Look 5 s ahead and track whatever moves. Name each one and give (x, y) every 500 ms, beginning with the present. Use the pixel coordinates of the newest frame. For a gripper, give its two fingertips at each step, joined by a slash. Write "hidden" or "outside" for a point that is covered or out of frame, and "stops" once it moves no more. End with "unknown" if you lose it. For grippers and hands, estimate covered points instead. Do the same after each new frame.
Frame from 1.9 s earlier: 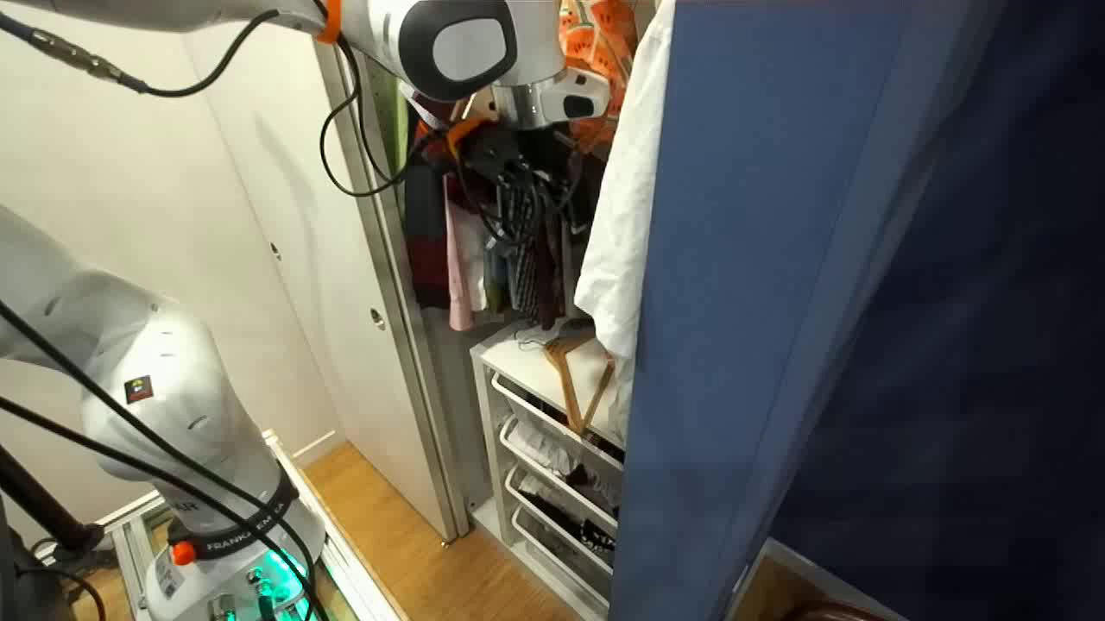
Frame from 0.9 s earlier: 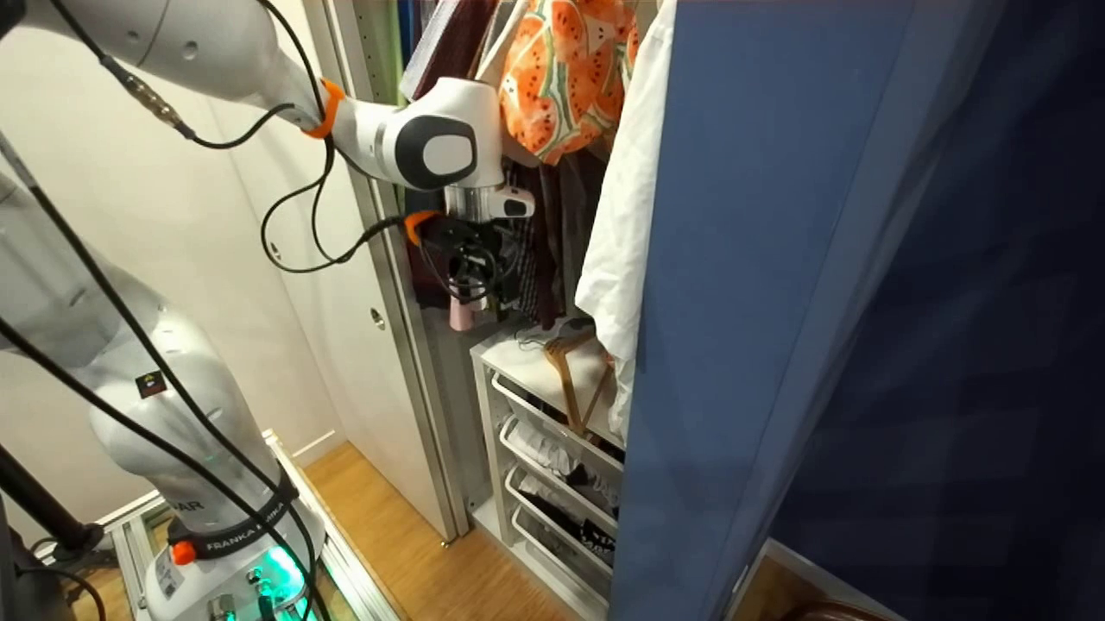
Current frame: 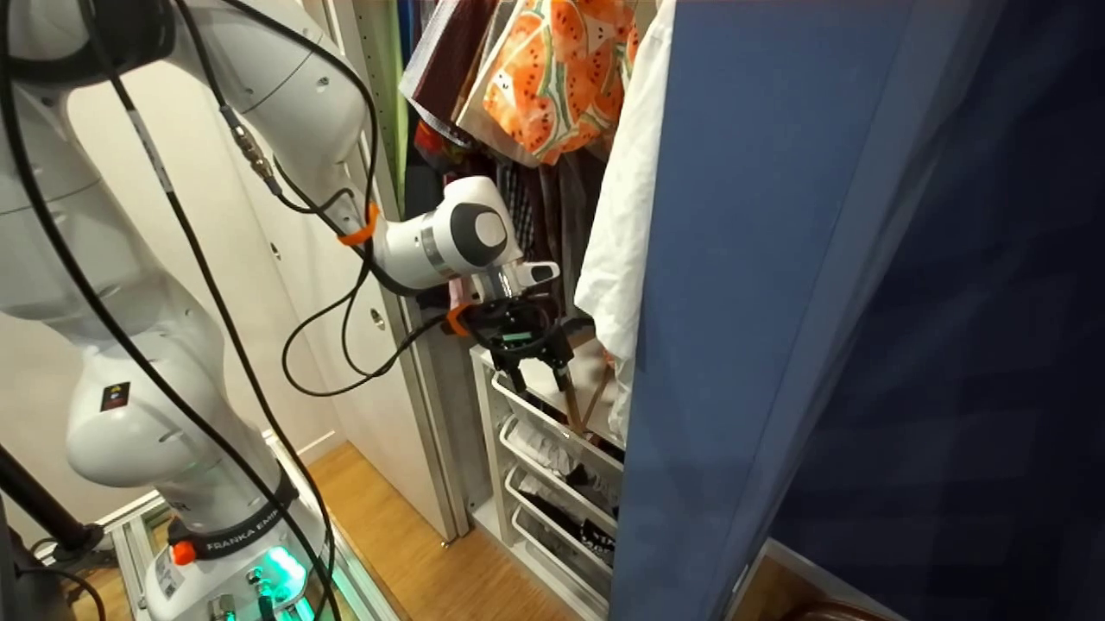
gripper: (565, 388)/(526, 390) (546, 407)/(509, 416) (551, 414)/(521, 428) (559, 414)/(527, 429) (572, 421)/(538, 439) (584, 403)/(555, 423) (576, 407)/(563, 417) (571, 410)/(565, 415) (551, 435)/(543, 440) (563, 419)/(556, 424) (567, 405)/(562, 412)

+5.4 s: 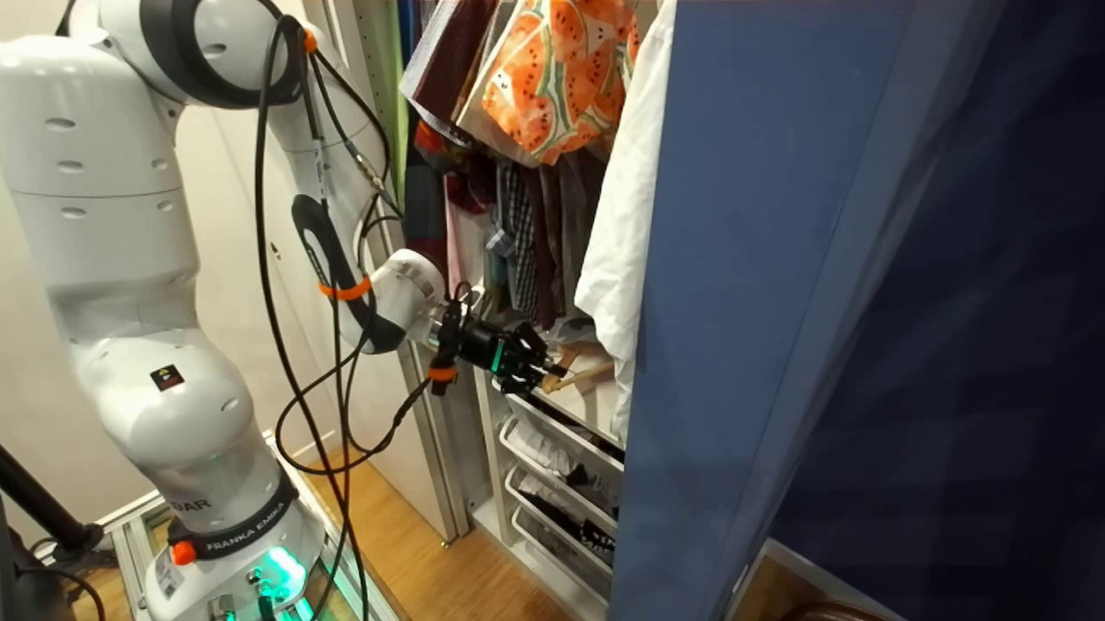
wooden clothes hanger: (580, 361) (575, 373) (578, 362) (582, 368) (559, 347) (559, 376) (558, 406) (568, 395) (573, 363) (549, 320) (529, 305)
gripper: (565, 373)/(562, 383) (550, 405)/(545, 412) (553, 400)/(548, 404) (542, 388)/(536, 391) (516, 369)/(509, 372) (529, 399)/(522, 402) (533, 473)/(526, 475) (546, 457)/(539, 459) (540, 385)/(533, 387) (508, 322)/(500, 323) (478, 308)/(470, 307)

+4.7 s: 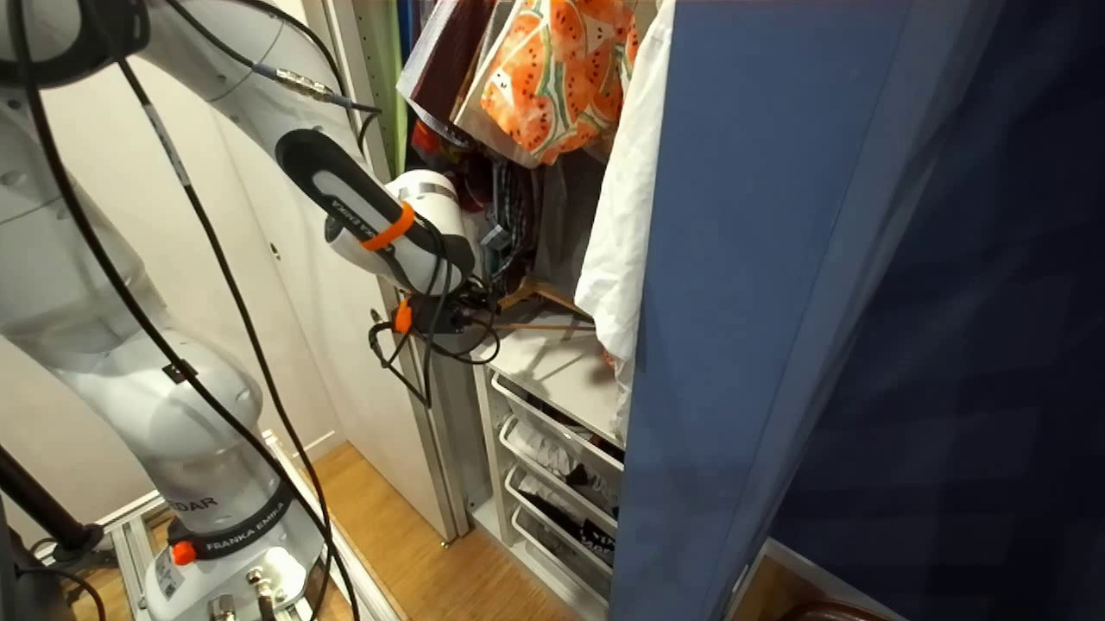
wooden clothes hanger: (540, 307) (523, 304) (530, 308) (539, 312) (547, 326) (556, 360) (569, 356) (582, 333) (585, 338) (590, 345) (594, 352)
gripper: (498, 312)/(490, 313) (472, 313)/(464, 311) (500, 317)/(493, 315) (489, 319)/(483, 314) (480, 346)/(474, 340) (492, 390)/(488, 383) (511, 385)/(508, 378) (530, 339)/(526, 333) (525, 363)/(521, 356) (526, 379)/(523, 372) (535, 392)/(529, 377)

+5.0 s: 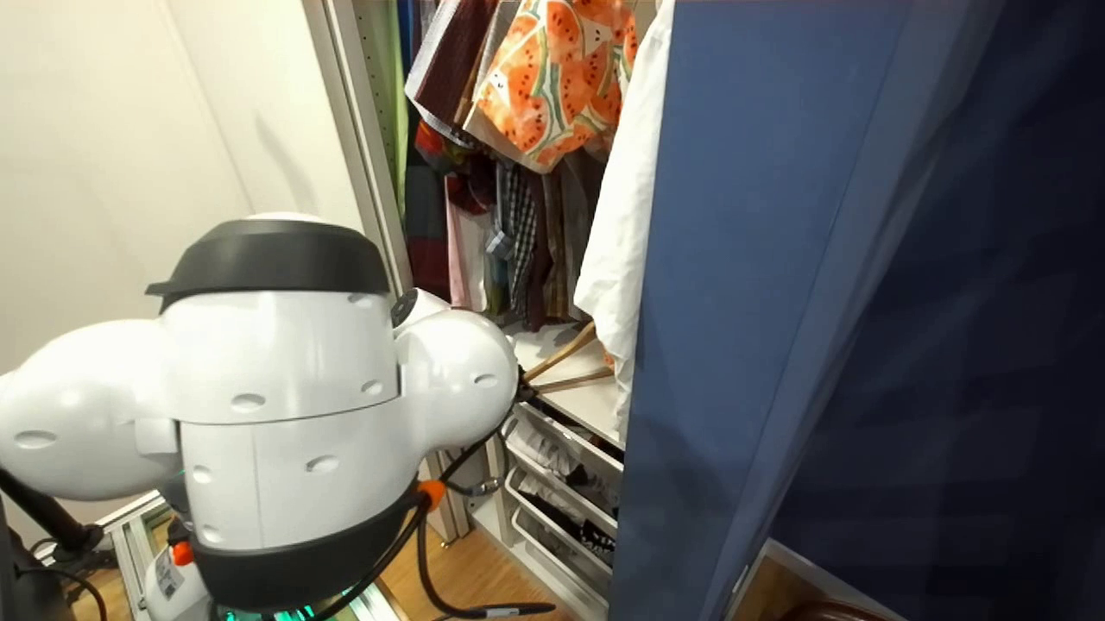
wooden clothes hanger: (594, 352) (595, 351) (564, 322) (545, 305) (545, 299) (545, 279) (539, 245) (530, 205) (532, 210) (537, 219) (538, 238)
gripper: (535, 392)/(529, 377) (538, 393)/(536, 387) (510, 357)/(506, 353) (495, 366)/(491, 363) (502, 355)/(498, 355) (516, 339)/(512, 339) (529, 303)/(525, 302) (519, 265)/(515, 264) (522, 269)/(518, 269) (523, 278)/(518, 278) (513, 302)/(508, 301)

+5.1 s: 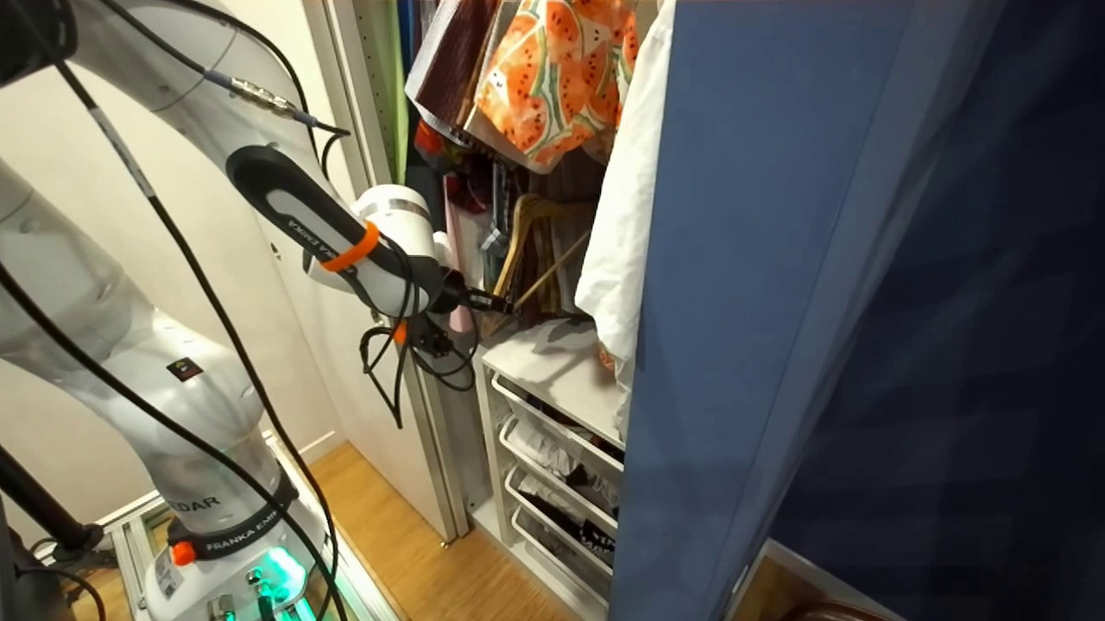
wooden clothes hanger: (539, 243) (562, 256) (537, 233) (527, 230) (528, 239) (542, 240) (551, 239) (552, 240) (535, 217) (517, 182) (527, 138)
gripper: (510, 310)/(505, 308) (537, 322)/(533, 321) (510, 295)/(505, 294) (501, 291)/(496, 290) (497, 306)/(492, 305) (518, 311)/(514, 310) (521, 300)/(517, 299) (525, 310)/(522, 308) (522, 284)/(519, 283) (502, 264)/(497, 264) (526, 228)/(521, 228)

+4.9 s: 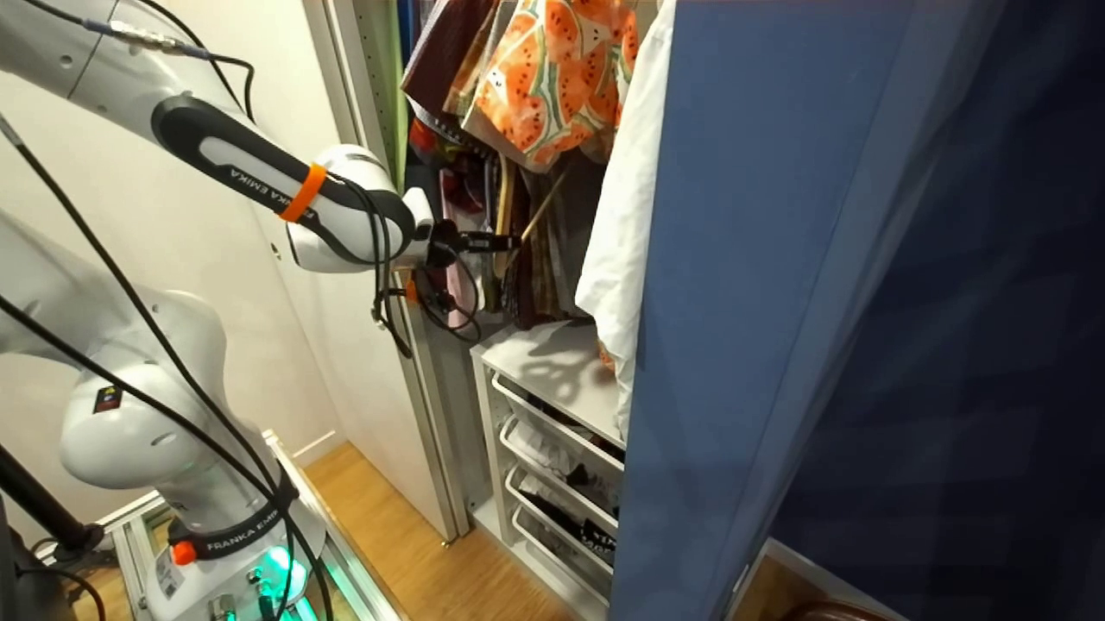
wooden clothes hanger: (525, 152) (535, 98) (554, 78) (550, 87) (544, 43) (546, 45) (549, 47) hidden hidden hidden hidden
gripper: (518, 242)/(514, 242) (534, 182)/(530, 181) (556, 173)/(552, 170) (545, 187)/(541, 185) (545, 132)/(540, 131) (565, 109)/(559, 107) (557, 131)/(551, 130) (525, 149)/(520, 148) (566, 4)/(559, 5) (561, 5)/(554, 7) outside

